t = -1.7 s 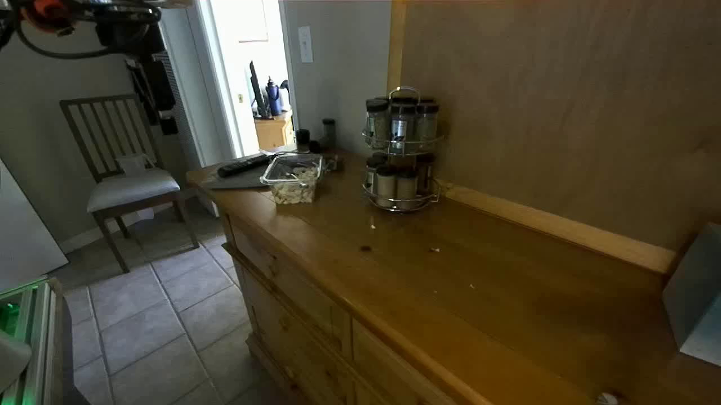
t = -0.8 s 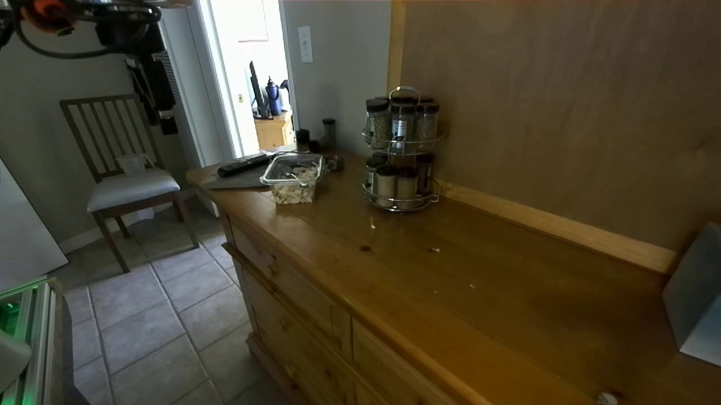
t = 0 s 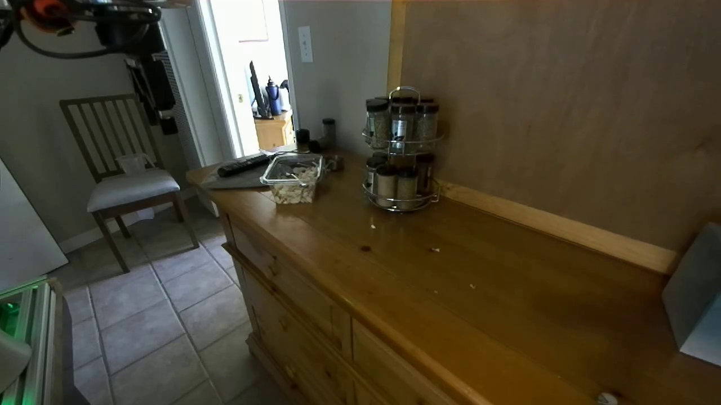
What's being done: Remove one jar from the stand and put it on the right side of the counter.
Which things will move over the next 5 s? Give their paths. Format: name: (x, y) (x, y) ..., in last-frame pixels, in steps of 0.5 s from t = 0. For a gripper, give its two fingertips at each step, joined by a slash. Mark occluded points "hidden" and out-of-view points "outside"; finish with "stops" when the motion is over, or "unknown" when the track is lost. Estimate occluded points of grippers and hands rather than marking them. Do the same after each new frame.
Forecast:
gripper: (171, 134)/(158, 126) (171, 134)/(158, 126) (171, 134)/(158, 126) (171, 134)/(158, 126) (171, 134)/(158, 126) (195, 108)/(180, 103) (240, 75)/(232, 69) (295, 64)/(294, 55) (325, 81)/(318, 80) (334, 84)/(322, 84) (341, 93)/(326, 90)

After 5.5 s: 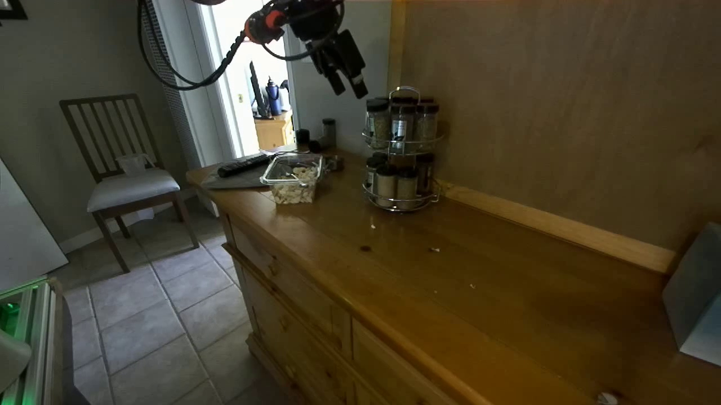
spice jar with black lid: (377, 124) (377, 124) (377, 124) (378, 124) (379, 121) (380, 117) (386, 111) (406, 96) (428, 93) (461, 161) (482, 206)
gripper: (362, 95)/(342, 93) (375, 104)/(357, 101) (381, 111)/(365, 108) (384, 112)/(368, 109) (387, 114)/(372, 111) (386, 114)/(373, 112) (384, 95)/(372, 93) (379, 64)/(371, 62) (433, 78)/(429, 71) (463, 159)/(459, 149) (487, 202)/(483, 190)

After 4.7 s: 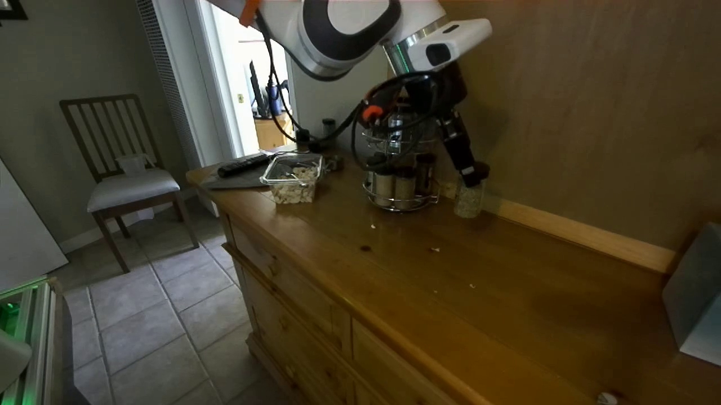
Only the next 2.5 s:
spice jar with black lid: (471, 190) (491, 220) (491, 227) (489, 233) (488, 239) (488, 239)
gripper: (474, 185)/(470, 173) (494, 215)/(490, 201) (492, 233)/(488, 218) (495, 226)/(485, 205) (462, 196)/(446, 179) (439, 136)/(404, 131)

